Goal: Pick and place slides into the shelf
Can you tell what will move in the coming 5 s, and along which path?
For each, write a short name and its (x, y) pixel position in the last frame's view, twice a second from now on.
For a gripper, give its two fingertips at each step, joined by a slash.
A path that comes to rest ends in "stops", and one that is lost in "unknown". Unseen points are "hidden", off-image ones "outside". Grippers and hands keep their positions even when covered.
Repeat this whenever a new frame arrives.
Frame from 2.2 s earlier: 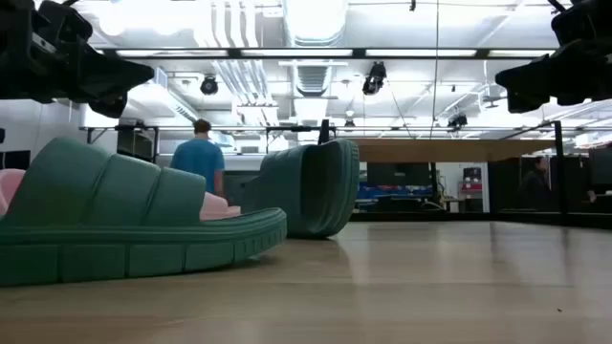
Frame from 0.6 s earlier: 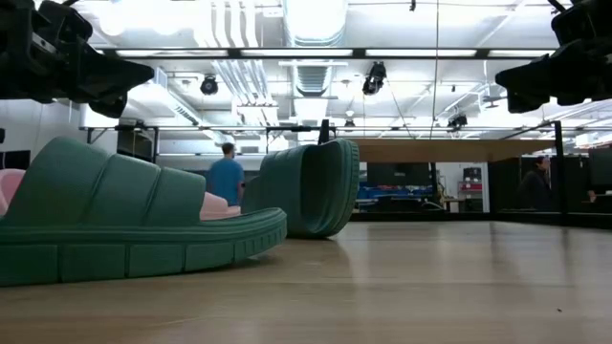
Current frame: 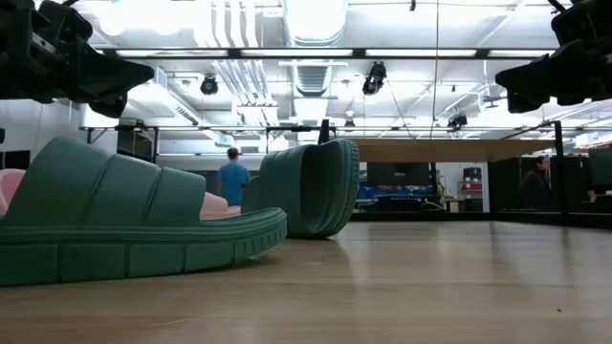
robot's right gripper: (497, 79)/(497, 79) (497, 79)/(497, 79) (497, 79)/(497, 79) (497, 79)/(497, 79) (497, 79)/(497, 79) (497, 79)/(497, 79) (497, 79)/(497, 79) (497, 79)/(497, 79) (497, 79)/(497, 79) (496, 74)/(496, 74) (495, 39)/(495, 40)

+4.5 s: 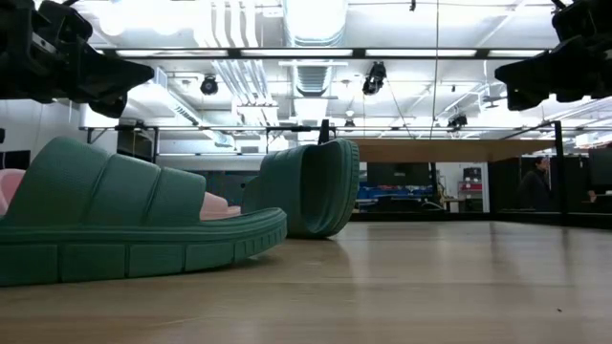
green slide sandal: (300, 189) (300, 189) (300, 189) (300, 189) (300, 189) (300, 189) (300, 189) (301, 190) (301, 190) (302, 191) (283, 169)
robot's left gripper: (152, 82)/(152, 82) (152, 77)/(152, 77) (147, 26)/(147, 26) (154, 34)/(153, 33) (156, 30)/(148, 18) stops
robot's right gripper: (496, 74)/(496, 74) (495, 39)/(495, 40) (484, 37)/(484, 38) (446, 12)/(437, 25) outside/(364, 4) (321, 35)/(324, 44) (330, 99)/(341, 106) (332, 118)/(345, 127) (335, 145)/(348, 151) (343, 156)/(354, 160) (349, 158)/(352, 159)

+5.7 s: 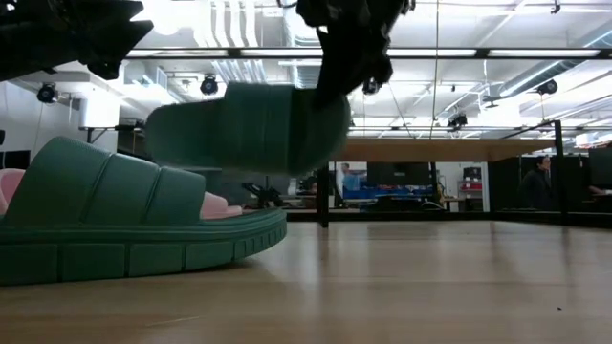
green slide sandal: (249, 129) (271, 40) (277, 15) (278, 14) (281, 13) (288, 8) (295, 11) (293, 30) (292, 50) (296, 48) (301, 42)
robot's left gripper: (156, 30)/(148, 18) (158, 31)/(152, 28) (162, 17)/(167, 38) (188, 15)/(195, 41) (215, 13)/(220, 40) (237, 18)/(239, 29) (227, 30)/(228, 34) (237, 64)/(237, 68) (245, 79)/(244, 82) (246, 77)/(246, 80) (254, 66)/(254, 69)
robot's right gripper: (321, 99)/(323, 101) (333, 27)/(335, 29) (341, 8)/(343, 10) (341, 7)/(342, 9) (341, 6)/(342, 9) (339, 1)/(341, 4) outside outside outside (317, 17)/(310, 2) (318, 19)/(311, 4)

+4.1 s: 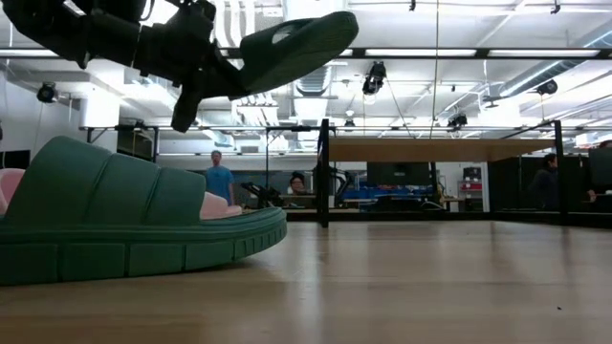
green slide sandal: (292, 54) (297, 47) (302, 41) (308, 34) (339, 54) (371, 73) (362, 94) (355, 119) (359, 124) stops
robot's left gripper: (245, 79)/(244, 82) (248, 75)/(248, 78) (254, 66)/(254, 69) (254, 51)/(255, 69) (250, 55)/(254, 70) (249, 55)/(254, 64) (246, 63)/(251, 69) (239, 68)/(245, 75) stops
robot's right gripper: (317, 0)/outside (317, 17)/(310, 1) (318, 17)/(313, 6) (325, 10)/(325, 10) (358, 28)/(358, 28) (376, 49)/(376, 49) (371, 79)/(371, 79) (361, 106)/(361, 106) (365, 115)/(365, 115) (362, 113)/(362, 113) (361, 113)/(361, 112)

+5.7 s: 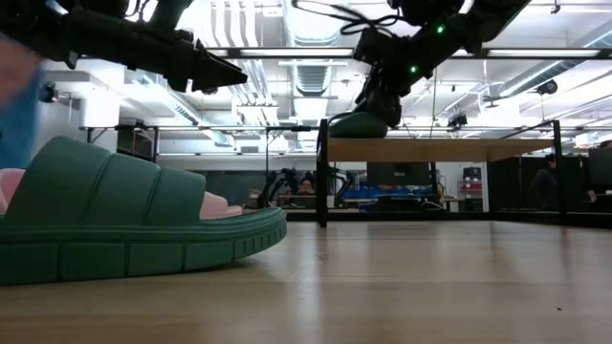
robot's left gripper: (236, 67)/(241, 73) (236, 67)/(241, 74) (243, 58)/(240, 61) (233, 87)/(221, 80) (174, 33)/(136, 21) (142, 81)/(95, 88) (108, 121)/(35, 132) (124, 137)/(73, 161) (129, 139)/(84, 166) (136, 137)/(98, 164) (141, 162)/(106, 195)
robot's right gripper: (354, 112)/(357, 102) (350, 79)/(354, 76) (356, 2)/(352, 11) (334, 65)/(337, 68) (342, 46)/(345, 49) (342, 46)/(344, 48) (342, 46)/(344, 49) (343, 48)/(345, 51) (342, 56)/(344, 58) stops

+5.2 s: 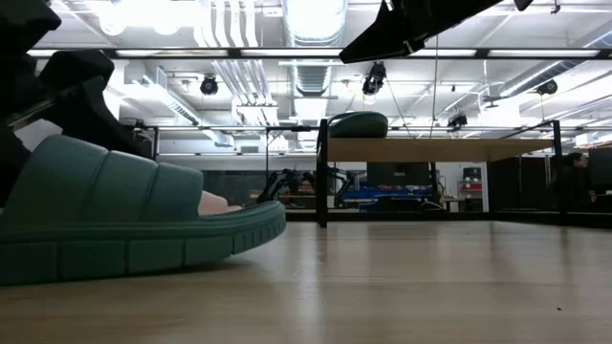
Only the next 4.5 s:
green slide sandal: (116, 216) (118, 217) (120, 218) (122, 217) (129, 215) (131, 212) (128, 171) (119, 102) (114, 46) (120, 17)
robot's left gripper: (147, 158)/(117, 192) (159, 147)/(135, 180) (166, 148)/(145, 180) (160, 159)/(142, 182) (155, 165)/(147, 175) (155, 164)/(150, 169) (160, 137)/(155, 142) (162, 75)/(158, 79) (159, 21)/(153, 23) (179, 3)/(174, 6)
robot's right gripper: (343, 58)/(344, 59) (343, 58)/(344, 59) (343, 58)/(344, 60) (343, 59)/(344, 60) (343, 59)/(344, 60) (343, 59)/(344, 60) (343, 59)/(344, 60) (344, 59)/(344, 60) (343, 58)/(343, 58) outside

